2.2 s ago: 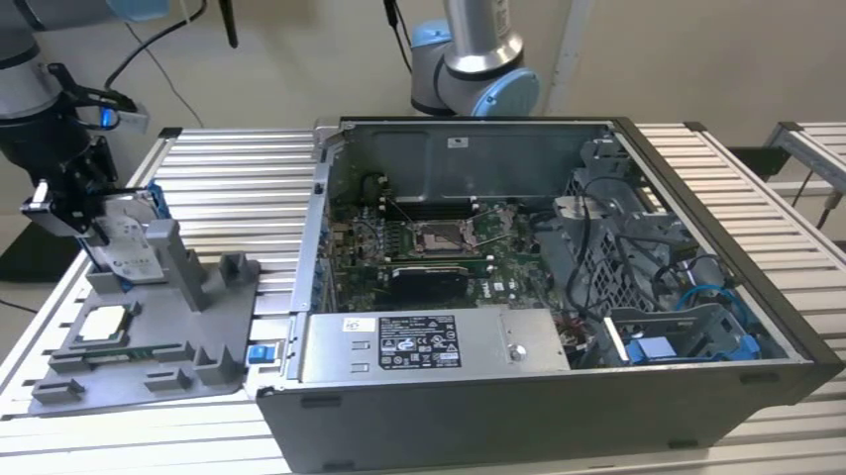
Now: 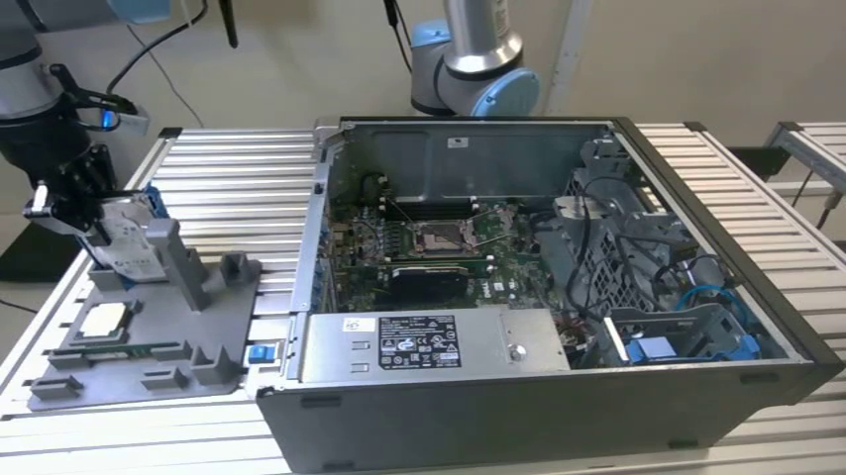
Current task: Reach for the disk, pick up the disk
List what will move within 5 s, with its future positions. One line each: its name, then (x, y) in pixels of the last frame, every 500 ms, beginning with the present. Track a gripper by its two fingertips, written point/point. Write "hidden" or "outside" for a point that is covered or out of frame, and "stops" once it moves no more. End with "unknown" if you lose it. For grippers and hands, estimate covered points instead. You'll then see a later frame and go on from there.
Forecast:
hard disk in blue caddy: (130, 236) (130, 236) (130, 236) (130, 236) (130, 236) (130, 236) (129, 235) (125, 228) (121, 222) (116, 215) (112, 208)
gripper: (107, 238)/(107, 238) (107, 237)/(107, 237) (106, 238)/(106, 238) (107, 237)/(107, 237) (107, 237)/(107, 237) (107, 237)/(107, 237) (106, 236)/(106, 236) (102, 230)/(102, 230) (96, 221)/(96, 221) (92, 214)/(92, 214) (87, 207)/(87, 207)

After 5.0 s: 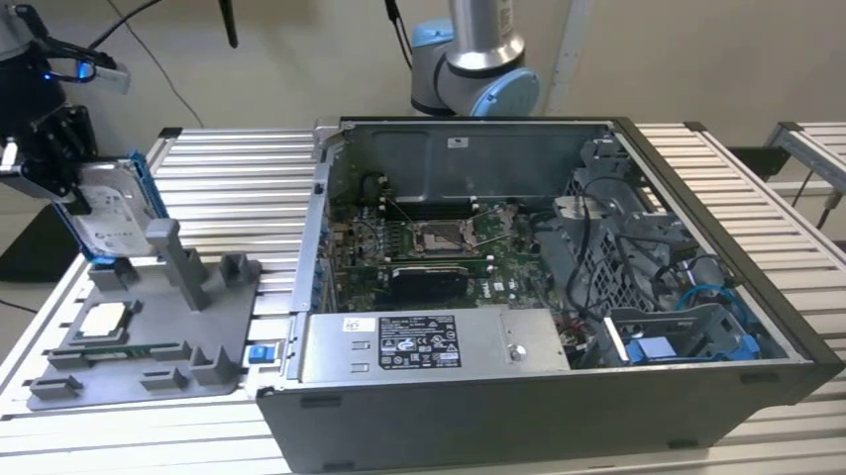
hard disk in blue caddy: (112, 208) (108, 202) (104, 196) (100, 190) (97, 183) (92, 177) (88, 170) (85, 164) (81, 158) (77, 152) (73, 145)
gripper: (87, 207)/(87, 207) (83, 201)/(83, 201) (79, 195)/(79, 195) (75, 188)/(75, 188) (70, 182)/(70, 182) (66, 175)/(66, 175) (62, 169)/(62, 169) (57, 161)/(57, 161) (53, 155)/(53, 155) (49, 149)/(49, 149) (45, 144)/(45, 144)

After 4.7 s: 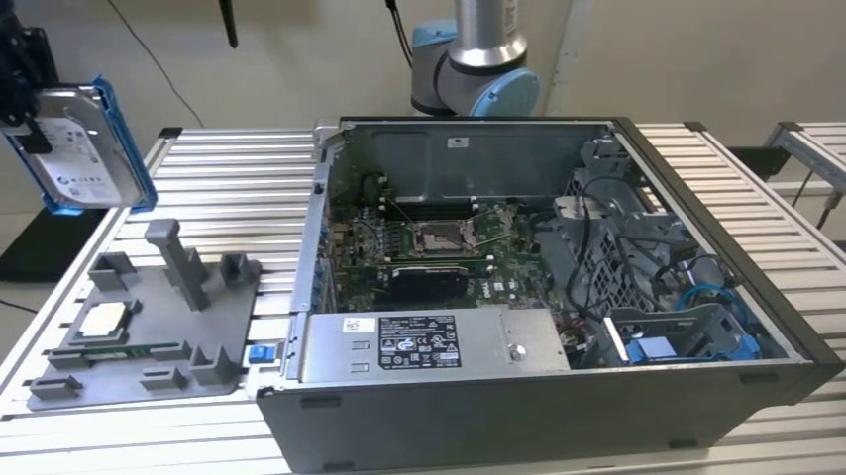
hard disk in blue caddy: (75, 149) (71, 142) (67, 136) (64, 128) (60, 121) (55, 113) (49, 105) (44, 93) (38, 81) (33, 70) (35, 69)
gripper: (47, 146)/(47, 146) (44, 142)/(44, 142) (39, 134)/(39, 134) (35, 127)/(35, 127) (31, 121)/(31, 121) (25, 112)/(25, 112) (20, 105)/(20, 105) (13, 93)/(13, 93) (4, 79)/(4, 79) outside outside

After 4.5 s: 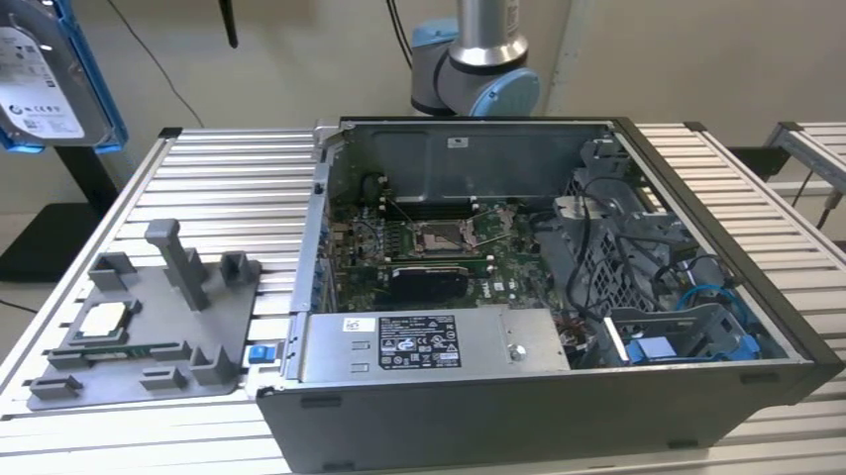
hard disk in blue caddy: (33, 70) (35, 69) (37, 68) (39, 67) (41, 66) (44, 66) (48, 66) (52, 66) (55, 66) (61, 66) (67, 66)
gripper: outside outside outside outside (2, 62)/(2, 62) (5, 62)/(5, 62) (8, 62)/(8, 62) (15, 62)/(15, 62) (22, 62)/(22, 62) (29, 62)/(29, 62) (36, 62)/(36, 62)

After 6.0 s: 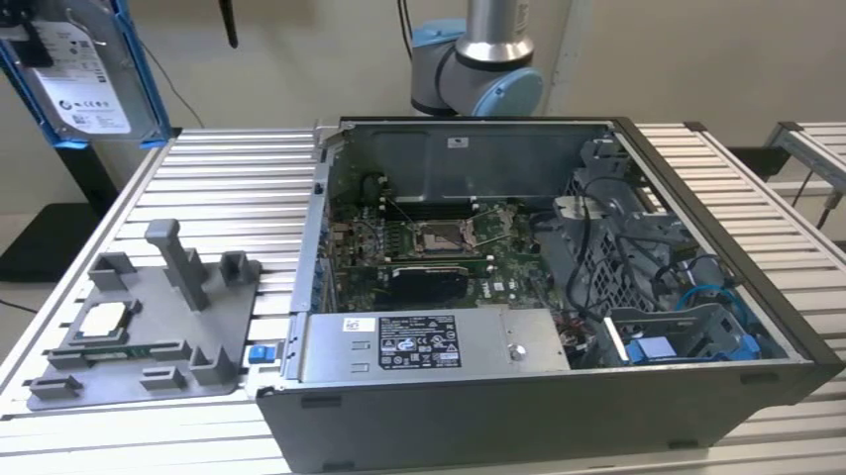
hard disk in blue caddy: (79, 66) (88, 66) (96, 66) (104, 66) (111, 66) (118, 66) (125, 66) (134, 66) (143, 66) (155, 66) (166, 66)
gripper: (48, 62)/(48, 62) (55, 62)/(55, 62) (66, 62)/(66, 62) (75, 62)/(75, 62) (84, 62)/(84, 62) (92, 62)/(92, 62) (100, 61)/(100, 61) (107, 61)/(107, 61) (118, 61)/(118, 61) (131, 61)/(131, 61) (143, 61)/(143, 61)

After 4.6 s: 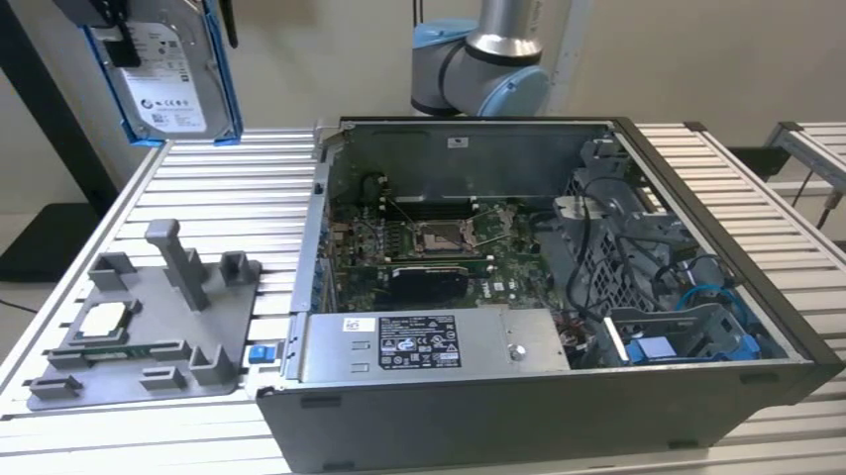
hard disk in blue caddy: (157, 66) (168, 66) (178, 66) (189, 66) (194, 66) (199, 66) (209, 66) (221, 66) (234, 66) (249, 66) (258, 66)
gripper: (133, 61)/(133, 61) (145, 61)/(145, 61) (157, 61)/(157, 61) (165, 61)/(165, 61) (172, 61)/(172, 61) (175, 61)/(175, 61) (186, 61)/(186, 61) (200, 61)/(200, 61) (212, 60)/(212, 60) (226, 60)/(226, 60) (238, 60)/(238, 60)

